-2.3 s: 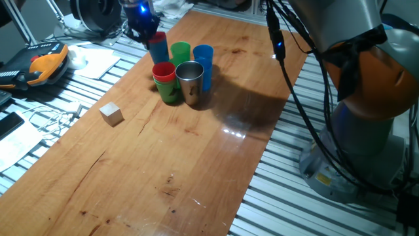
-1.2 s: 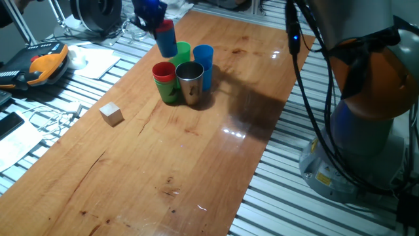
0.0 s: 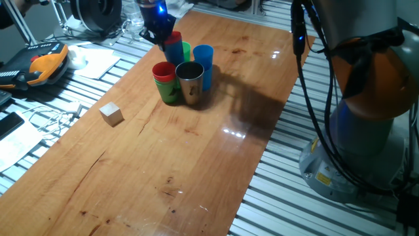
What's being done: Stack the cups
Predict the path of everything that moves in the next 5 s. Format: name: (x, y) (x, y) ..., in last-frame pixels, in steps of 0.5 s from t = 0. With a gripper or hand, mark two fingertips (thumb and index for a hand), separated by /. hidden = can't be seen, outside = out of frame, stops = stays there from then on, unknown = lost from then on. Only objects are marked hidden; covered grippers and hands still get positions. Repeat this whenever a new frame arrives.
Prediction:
nested red and blue cups: (174, 50) (180, 69) stops
green plastic cup: (182, 58) (182, 58) (182, 58) (182, 58) (182, 58) (182, 58) (182, 58) (181, 58) (178, 56) (171, 47) (168, 39)
gripper: (162, 50)/(164, 49) (163, 55)/(165, 54) (159, 56)/(165, 52) (156, 58)/(167, 51) (156, 51)/(167, 45) (160, 52)/(170, 45) (163, 56)/(173, 49) (167, 56)/(172, 52) (169, 53)/(169, 53) (161, 43)/(161, 43) (158, 32)/(159, 32)

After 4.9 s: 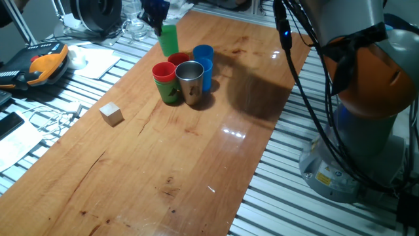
green plastic cup: (168, 41) (168, 33) (171, 39) (173, 44) (176, 55) (179, 66) stops
gripper: (158, 35)/(158, 35) (157, 26)/(158, 26) (159, 32)/(159, 31) (160, 35)/(161, 35) (163, 41)/(163, 41) (160, 44)/(166, 40) (161, 43)/(167, 39) (161, 36)/(161, 36) (161, 36)/(161, 36) (161, 36)/(161, 36) (166, 36)/(168, 33)

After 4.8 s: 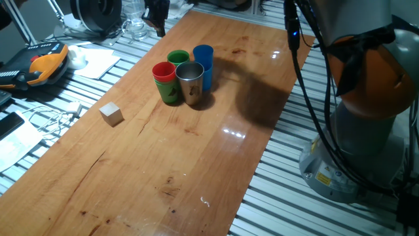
blue plastic cup: (203, 61) (203, 61) (203, 61) (203, 61) (203, 61) (203, 61) (203, 61) (203, 61) (203, 61) (202, 58) (199, 50)
blue plastic cup: (202, 75) (202, 75) (202, 75) (202, 75) (202, 75) (202, 75) (202, 75) (202, 75) (202, 74) (200, 69) (197, 61)
gripper: (162, 36)/(163, 35) (175, 37)/(178, 32) (185, 41)/(187, 36) (191, 46)/(193, 41) (195, 52)/(196, 46) (197, 56)/(198, 51) (199, 59)/(200, 54) (201, 62)/(202, 57) (202, 64)/(202, 60) (199, 58)/(199, 57) (195, 47)/(195, 46)

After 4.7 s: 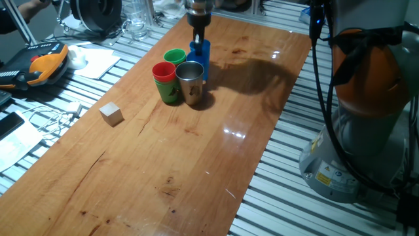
blue plastic cup: (200, 55) (198, 46) (196, 38) (196, 29) (193, 24) (186, 26) (182, 32) (181, 37) (179, 43) stops
blue plastic cup: (198, 66) (197, 58) (195, 50) (194, 40) (187, 33) (175, 33) (170, 37) (167, 43) (163, 49) stops
gripper: (198, 55)/(198, 54) (194, 44)/(194, 43) (193, 36)/(194, 35) (194, 27)/(194, 27) (187, 20)/(188, 19) (178, 20)/(178, 19) (169, 26)/(170, 26) (168, 33)/(169, 33) (169, 37)/(170, 36) stops

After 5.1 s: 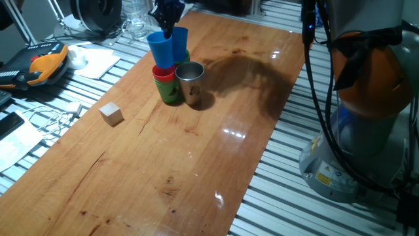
human hand: outside outside (185, 57)/(191, 65) (188, 38)/(195, 44) (191, 20)/(198, 26) outside (190, 10)/(197, 15) (187, 8)/(194, 14) (185, 13)/(191, 19) (184, 27)/(190, 34) (184, 40)/(189, 48)

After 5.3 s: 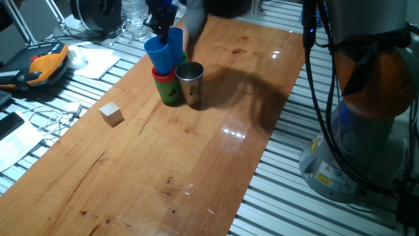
blue plastic cup: (173, 46) (177, 62) stops
blue plastic cup: (160, 54) (166, 77) stops
human hand: (183, 48)/(188, 56) (185, 36)/(192, 41) (189, 17)/(196, 22) stops
gripper: (163, 43)/(165, 41) (163, 43)/(165, 42) (162, 44)/(164, 42) (160, 51)/(166, 46) (159, 51)/(165, 47) (155, 59)/(162, 54) (156, 54)/(167, 47) (160, 54)/(172, 48) (160, 54)/(173, 49) (159, 59)/(173, 55) (160, 64)/(173, 61)

